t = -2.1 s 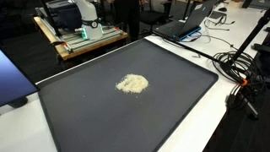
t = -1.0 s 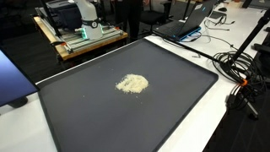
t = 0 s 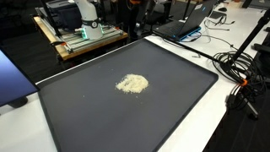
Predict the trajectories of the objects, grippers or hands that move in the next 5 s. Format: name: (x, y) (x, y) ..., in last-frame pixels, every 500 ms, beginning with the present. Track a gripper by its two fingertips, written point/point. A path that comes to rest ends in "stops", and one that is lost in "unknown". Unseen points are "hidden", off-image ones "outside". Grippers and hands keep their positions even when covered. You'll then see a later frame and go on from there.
gripper: (137, 32)/(139, 35) (143, 48)/(143, 49) (146, 61)/(146, 60) (147, 69)/(150, 63) (142, 75)/(149, 66) (141, 76)/(149, 67) (133, 84)/(145, 73) (123, 90)/(137, 78) (111, 88)/(127, 76) (105, 80)/(121, 70) (104, 74)/(119, 64)

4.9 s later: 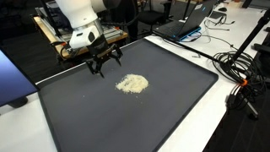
gripper: (104, 77)/(119, 67) (107, 66)/(120, 56) (115, 60)/(127, 51) (124, 58)/(135, 51) (128, 55)/(138, 51) (138, 48)/(144, 46) (142, 49)/(147, 47) (141, 61)/(146, 56) (138, 75)/(144, 67) (141, 82)/(146, 73) (140, 85)/(146, 76)

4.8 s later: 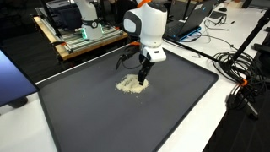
gripper: (141, 84)/(147, 75) (140, 87)/(145, 78) (142, 88)/(145, 81) (144, 84)/(144, 83) (144, 84)/(144, 83) (144, 84)/(144, 83) (144, 85)/(147, 79) (145, 81)/(149, 72) (149, 73)/(151, 67) (154, 68)/(151, 65) (154, 67)/(148, 64)

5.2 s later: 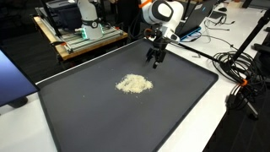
gripper: (154, 68)/(147, 65) (151, 72)/(147, 64) (151, 73)/(153, 62) (150, 79)/(155, 67) (139, 85)/(148, 72) (128, 88)/(140, 75) (120, 92)/(132, 77) (119, 93)/(128, 78) (111, 89)/(121, 74) (102, 78)/(114, 64) (105, 69)/(117, 56)

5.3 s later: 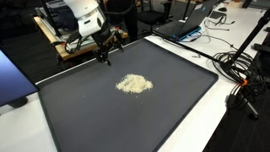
gripper: (110, 66)/(121, 54) (114, 62)/(125, 52) (114, 57)/(124, 49) (117, 53)/(125, 47) (120, 49)/(126, 45) (127, 46)/(130, 43) (137, 40)/(139, 39) (143, 43)/(145, 43) (146, 50)/(148, 49) (143, 57)/(146, 55) (133, 63)/(141, 57)

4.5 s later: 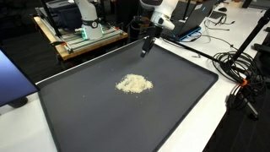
gripper: (143, 57)/(146, 55) (133, 63)/(141, 57) (131, 67)/(141, 59) (127, 65)/(137, 58) (127, 68)/(136, 61) (127, 72)/(136, 65) (128, 76)/(137, 69) (127, 79)/(136, 72) (128, 78)/(133, 75) (133, 76)/(133, 75) (134, 75)/(134, 75)

